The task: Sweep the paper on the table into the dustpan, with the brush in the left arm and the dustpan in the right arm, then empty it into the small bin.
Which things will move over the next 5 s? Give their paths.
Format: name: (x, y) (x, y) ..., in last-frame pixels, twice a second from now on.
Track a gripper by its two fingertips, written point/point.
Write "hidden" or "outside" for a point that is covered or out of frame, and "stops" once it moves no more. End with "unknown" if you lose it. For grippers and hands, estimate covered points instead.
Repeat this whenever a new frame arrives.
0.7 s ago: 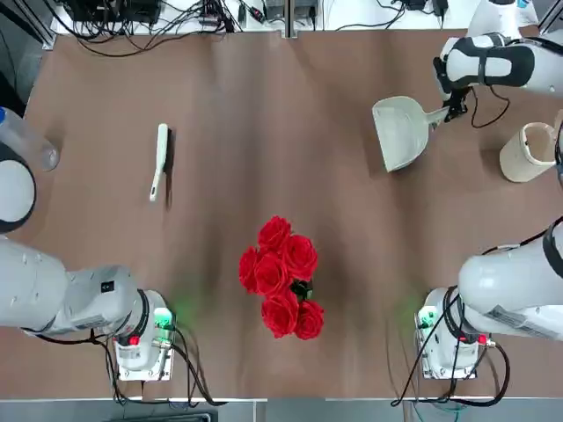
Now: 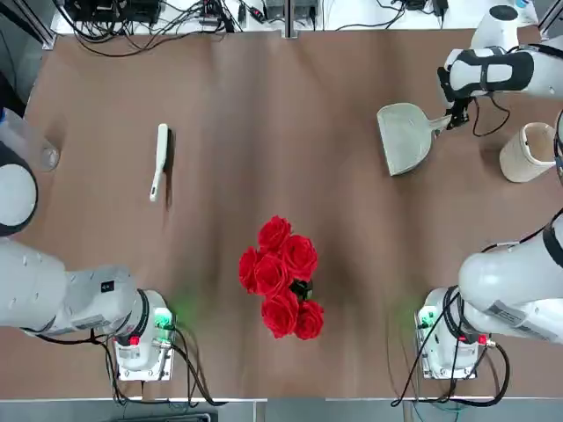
right gripper: (449, 128)/(446, 119) (447, 132)/(444, 120) (446, 135)/(442, 122) (453, 120)/(447, 103) (461, 100)/(454, 79) (464, 76)/(464, 58) (464, 53)/(474, 38) (460, 29)/(486, 23) (459, 9)/(492, 11) outside outside

